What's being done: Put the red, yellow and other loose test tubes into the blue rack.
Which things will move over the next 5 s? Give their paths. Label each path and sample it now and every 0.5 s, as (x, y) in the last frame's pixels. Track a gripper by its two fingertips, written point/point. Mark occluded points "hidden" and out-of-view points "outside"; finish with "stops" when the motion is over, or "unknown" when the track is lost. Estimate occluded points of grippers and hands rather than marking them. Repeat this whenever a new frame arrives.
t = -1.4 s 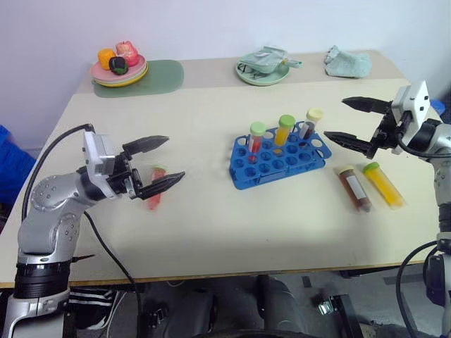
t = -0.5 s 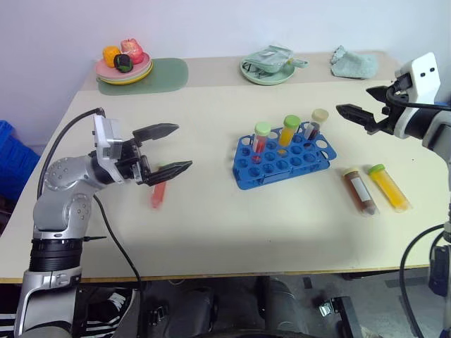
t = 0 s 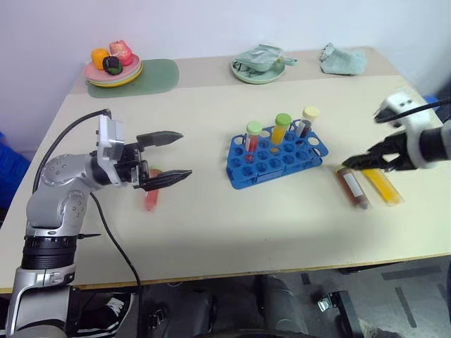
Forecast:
brown test tube with cream cap: (352, 187) (351, 187) (351, 187) (351, 187) (349, 194) (329, 144) (319, 127) (311, 126) (315, 128) (320, 130) (322, 129)
left gripper: (183, 135)/(192, 171) (180, 146)/(188, 182) (176, 156)/(183, 193) (173, 163)/(179, 201) (172, 160)/(179, 198) (172, 146)/(180, 183) (175, 142)/(184, 177) (180, 147)/(187, 182) (181, 144)/(188, 179) (181, 144)/(187, 179) (178, 144)/(184, 179)
right gripper: (366, 151)/(341, 164) (362, 158)/(338, 171) (358, 164)/(334, 178) (353, 171)/(335, 183) (349, 181)/(335, 192) (332, 131)/(318, 142) (325, 117)/(310, 125) (318, 118)/(302, 124) (322, 120)/(305, 125) (327, 122)/(311, 126) (329, 122)/(313, 125)

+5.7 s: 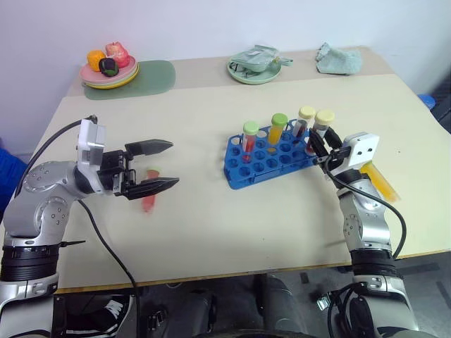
brown test tube with cream cap: (319, 131) (320, 135) (319, 140) (318, 142) (318, 142) (319, 142) (320, 142) (322, 142) (325, 143) (316, 142) (317, 141)
yellow test tube with green cap: (378, 181) (379, 181) (379, 182) (377, 181) (377, 180) (379, 182) (378, 189) (377, 204) (310, 134) (292, 136) (292, 141)
left gripper: (173, 144)/(180, 179) (174, 145)/(180, 180) (174, 146)/(180, 182) (178, 150)/(185, 186) (182, 156)/(191, 192) (183, 156)/(194, 191) (183, 155)/(195, 190) (183, 154)/(194, 190) (183, 150)/(192, 185) (185, 146)/(194, 182) (184, 145)/(193, 181)
right gripper: (326, 125)/(309, 129) (344, 124)/(322, 132) (371, 123)/(341, 139) (386, 142)/(359, 159) (391, 161)/(368, 173) (384, 173)/(362, 184) (382, 183)/(365, 195) (377, 195)/(369, 211) (316, 130)/(299, 140) (298, 134)/(282, 137) (301, 135)/(282, 140)

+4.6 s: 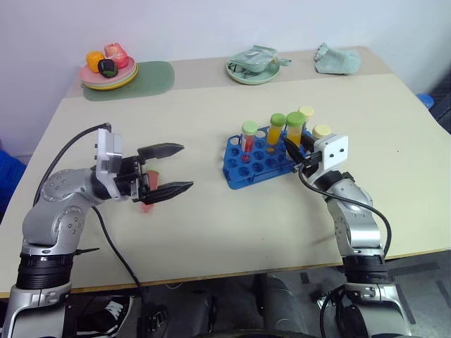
yellow test tube with green cap: (293, 136) (292, 142) (290, 148) (293, 150) (296, 150) (297, 150) (294, 150) stops
left gripper: (185, 146)/(194, 182) (184, 145)/(193, 181) (184, 143)/(193, 180) (166, 144)/(179, 175) (137, 145)/(158, 168) (116, 155)/(142, 167) (117, 169)/(142, 173) (122, 181)/(152, 180) (132, 194)/(161, 193) (142, 197)/(163, 197) (148, 196)/(163, 195)
right gripper: (300, 134)/(284, 137) (302, 135)/(281, 141) (304, 137)/(279, 145) (305, 140)/(282, 159) (300, 145)/(292, 178) (294, 145)/(292, 184) (289, 142)/(287, 180) (283, 140)/(279, 178) (281, 143)/(277, 181) stops

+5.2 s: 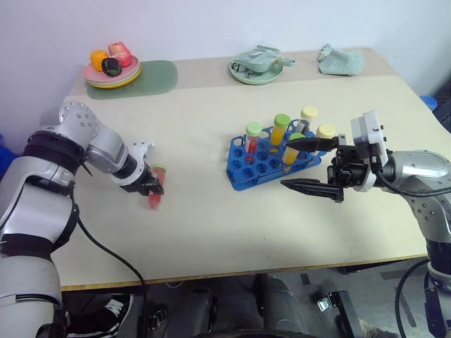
brown test tube with cream cap: (320, 142) (319, 141) (321, 142) (325, 142) (325, 143) (327, 144) (329, 145) stops
yellow test tube with green cap: (292, 149) (291, 149) (294, 149) (298, 150) (297, 150) (299, 151) stops
red test tube with green cap: (156, 187) (164, 167) (182, 126) (218, 123) (257, 138) (268, 145) (273, 151) (275, 152) stops
left gripper: (149, 194)/(163, 193) (159, 176)/(171, 175) (180, 134)/(192, 139) (218, 128)/(232, 138) (256, 140)/(266, 150) (266, 147)/(274, 158) (270, 153)/(279, 163) (273, 154)/(282, 164) stops
right gripper: (284, 144)/(280, 182) (287, 143)/(281, 180) (297, 139)/(287, 174) (309, 142)/(295, 174) (317, 145)/(301, 177) (318, 144)/(301, 176) stops

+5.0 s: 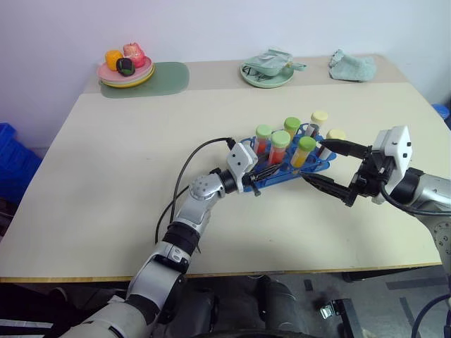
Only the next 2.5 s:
red test tube with green cap: (278, 151) (274, 150) (272, 153) (269, 155) (271, 161) (270, 161)
left gripper: (275, 153)/(284, 163) (272, 153)/(281, 163) (270, 156)/(278, 166) (266, 158)/(275, 168) (261, 152)/(278, 177) (250, 152)/(266, 183)

